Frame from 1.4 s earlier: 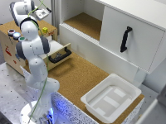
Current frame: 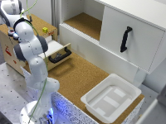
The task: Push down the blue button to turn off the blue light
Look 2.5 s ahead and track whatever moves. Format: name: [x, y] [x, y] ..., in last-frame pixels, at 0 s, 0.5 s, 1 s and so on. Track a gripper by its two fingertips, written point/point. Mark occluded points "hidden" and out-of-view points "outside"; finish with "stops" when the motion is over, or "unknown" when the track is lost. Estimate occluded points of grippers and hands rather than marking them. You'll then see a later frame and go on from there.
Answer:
gripper: [21, 27]/[10, 28] [19, 26]/[9, 26] [19, 26]/[12, 26] [15, 26]/[14, 26] [15, 28]/[15, 28] [15, 29]/[15, 29]

